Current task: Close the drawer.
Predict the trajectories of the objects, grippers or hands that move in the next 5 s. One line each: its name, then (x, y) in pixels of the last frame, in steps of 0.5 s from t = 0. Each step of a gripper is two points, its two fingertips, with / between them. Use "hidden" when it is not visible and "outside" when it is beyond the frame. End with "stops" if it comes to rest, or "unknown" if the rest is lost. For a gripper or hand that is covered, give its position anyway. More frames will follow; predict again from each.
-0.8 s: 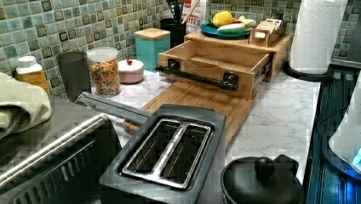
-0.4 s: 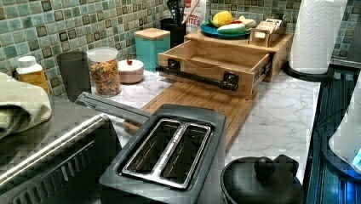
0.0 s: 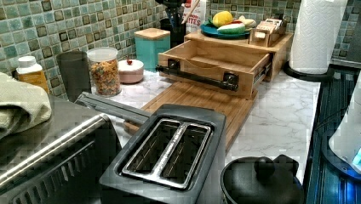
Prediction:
wooden drawer with black handle: (215, 67) (215, 67) (215, 67) (215, 67) (217, 65) (219, 63) (223, 60) (233, 53) (237, 50) stops
black robot gripper: (175, 32)/(178, 31) (172, 47)/(175, 46) (171, 66)/(174, 65) (171, 85)/(175, 84) (179, 88)/(182, 86) (188, 86)/(191, 85) (195, 83)/(199, 82) (210, 70)/(213, 69) (215, 64)/(219, 63) stops

